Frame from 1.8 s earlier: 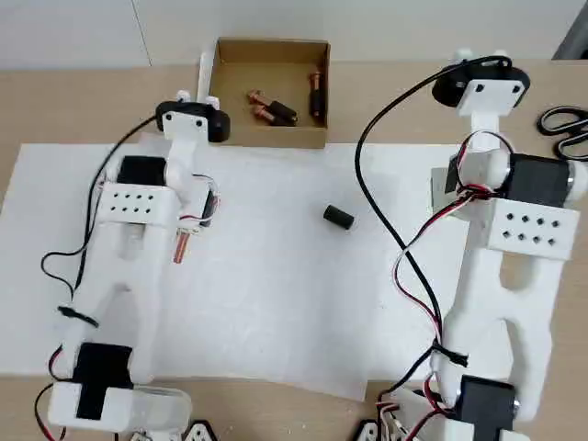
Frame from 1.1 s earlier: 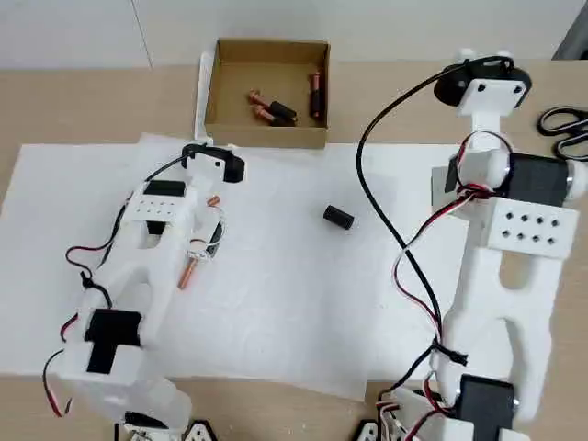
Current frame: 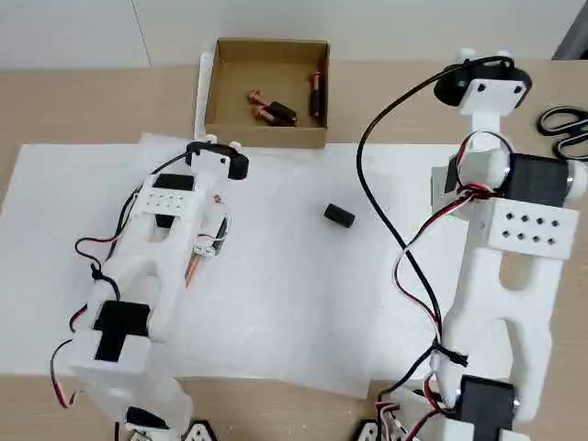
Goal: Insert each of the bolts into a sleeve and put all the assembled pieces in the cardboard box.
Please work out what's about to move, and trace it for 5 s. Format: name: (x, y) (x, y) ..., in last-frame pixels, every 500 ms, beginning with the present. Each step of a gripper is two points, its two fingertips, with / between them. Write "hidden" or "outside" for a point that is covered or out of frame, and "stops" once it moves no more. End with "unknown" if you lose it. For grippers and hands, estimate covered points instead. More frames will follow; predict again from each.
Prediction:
copper bolt: (199, 254) (202, 233) (205, 212) (207, 196) (206, 187) (207, 180) (226, 182) (264, 193) (288, 207) (298, 214) (299, 220)
black sleeve: hidden hidden hidden (397, 186) hidden hidden hidden (323, 249) (307, 256) (305, 259) (304, 260)
left gripper: (199, 238)/(212, 243) (202, 215)/(216, 220) (204, 192)/(220, 197) (204, 176)/(220, 179) (199, 169)/(216, 170) (197, 164)/(215, 162) (218, 164)/(236, 162) (258, 175)/(275, 174) (282, 189)/(299, 190) (292, 197)/(309, 198) (292, 204)/(309, 205)
right gripper: (447, 196)/(464, 194) (425, 194)/(442, 191) (402, 193)/(420, 187) (383, 198)/(402, 191) (370, 213)/(389, 205) (350, 232)/(369, 223) (327, 247)/(347, 239) (311, 250)/(333, 243) (295, 259)/(317, 251) (294, 262)/(315, 254) (293, 262)/(314, 255)

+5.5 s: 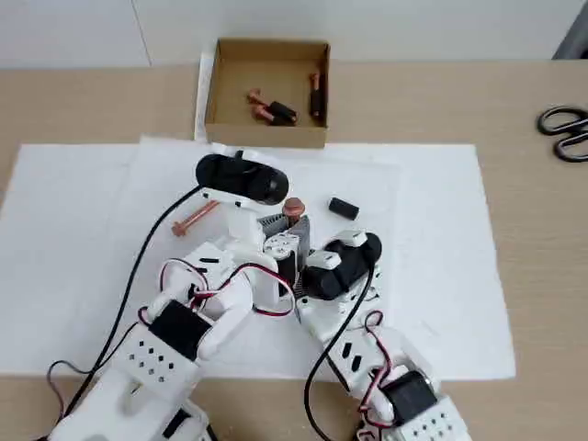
copper bolt: (294, 230) (297, 250) (300, 255) (300, 261) (300, 261) hidden hidden hidden hidden hidden hidden
left gripper: (286, 217)/(304, 218) (287, 240)/(307, 242) (290, 246)/(310, 250) (274, 252)/(302, 256) (206, 233)/(250, 236) (153, 232)/(189, 233) (143, 238)/(177, 237) (143, 239)/(177, 238) (145, 242)/(178, 242) stops
right gripper: (291, 262)/(312, 255) (291, 262)/(312, 255) (291, 262)/(312, 255) (290, 262)/(312, 255) (290, 261)/(312, 255) (345, 252)/(366, 247) (372, 185)/(392, 180) (336, 90)/(354, 85) (285, 75)/(301, 71) (284, 93)/(300, 87) (282, 84)/(318, 73)

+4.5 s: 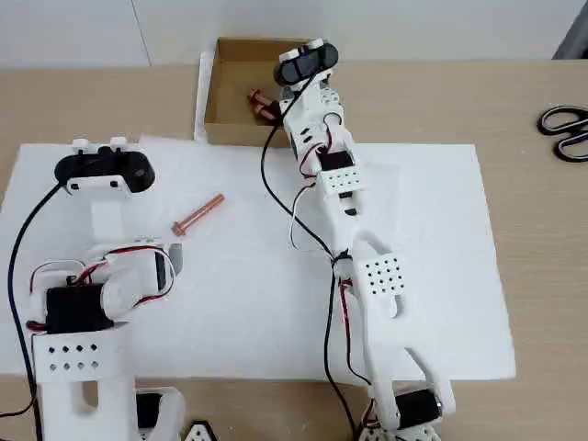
left gripper: (145, 243)/(178, 243) (145, 243)/(178, 243) (145, 243)/(178, 243) (145, 243)/(177, 243) (138, 241)/(173, 241) (115, 247)/(162, 247) (83, 259)/(136, 252) (76, 262)/(128, 254) stops
right gripper: (284, 93)/(300, 87) (282, 84)/(318, 73) (300, 68)/(338, 57) (321, 53)/(364, 42) (361, 66)/(416, 55) (401, 176)/(462, 169) (388, 211)/(445, 204) (370, 211)/(417, 204) (338, 203)/(375, 193) (332, 219)/(361, 202) (333, 220)/(358, 206)

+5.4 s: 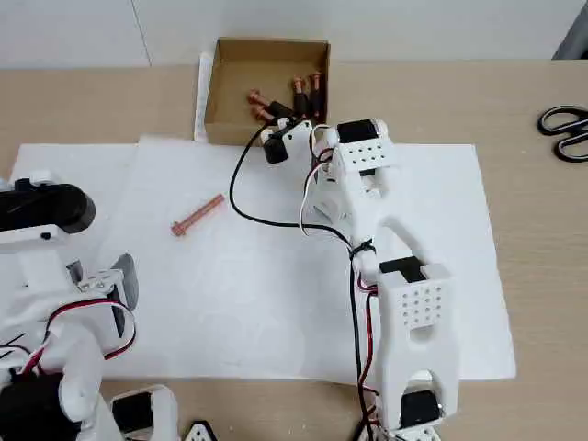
black sleeve: hidden hidden hidden (354, 220) (355, 223) (356, 223) (367, 203) (384, 199) stops
left gripper: (75, 262)/(128, 254) (75, 262)/(128, 254) (75, 262)/(128, 254) (75, 262)/(128, 254) (75, 262)/(128, 254) (75, 262)/(128, 254) (94, 237)/(137, 232) (162, 217)/(200, 230) (171, 217)/(203, 230) (181, 218)/(206, 231) (185, 218)/(202, 232)
right gripper: (333, 219)/(351, 209) (337, 219)/(355, 211) (341, 219)/(358, 213) (345, 219)/(362, 215) (345, 221)/(364, 219) (346, 221)/(365, 219) (356, 203)/(375, 198) (374, 198)/(393, 196) stops

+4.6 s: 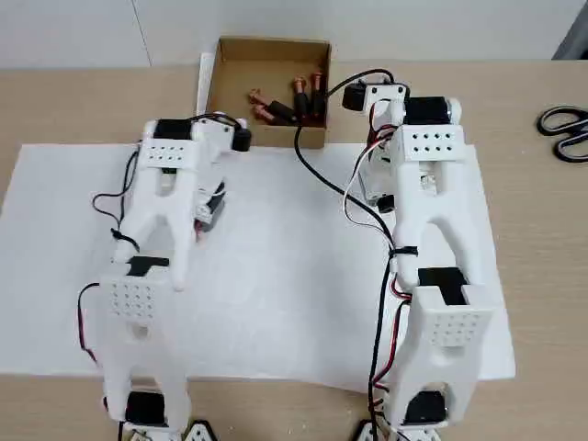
copper bolt: (197, 219) (201, 222) (204, 226) (208, 229) (208, 231) (208, 232) (208, 232) (208, 232) (208, 232) (208, 232) (207, 237)
left gripper: (183, 218)/(207, 231) (186, 218)/(201, 232) (189, 218)/(196, 233) (189, 213)/(192, 228) (177, 184)/(196, 194) (174, 185)/(202, 185) (177, 207)/(208, 191) (181, 229)/(215, 197) (184, 240)/(211, 212) (188, 245)/(206, 221) (190, 243)/(201, 226)

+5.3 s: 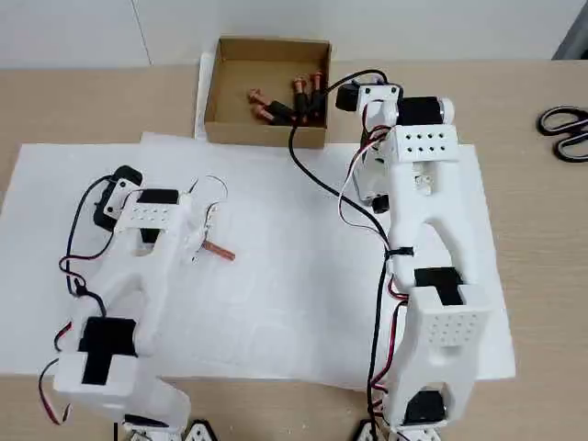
copper bolt: (207, 244) (195, 244) (178, 246) (174, 238) (181, 237) (180, 233) (174, 220) (168, 207) (177, 201) (190, 197) (203, 193)
black sleeve: (380, 200) (380, 200) (380, 200) (380, 200) (380, 200) (382, 196) (385, 188) (387, 180) (370, 184) (348, 191) (326, 198)
left gripper: (190, 243)/(198, 232) (184, 238)/(197, 236) (172, 239)/(188, 242) (169, 232)/(185, 235) (176, 230)/(192, 235) (175, 224)/(191, 228) (169, 206)/(185, 209) (163, 188)/(179, 191) (167, 180)/(185, 180) (175, 175)/(194, 171) (182, 170)/(203, 163)
right gripper: (370, 199)/(390, 196) (370, 199)/(390, 196) (370, 199)/(390, 196) (370, 199)/(390, 196) (370, 199)/(390, 196) (372, 194)/(391, 191) (374, 186)/(394, 183) (377, 178)/(397, 175) (360, 184)/(380, 180) (339, 194)/(358, 188) (317, 204)/(336, 197)

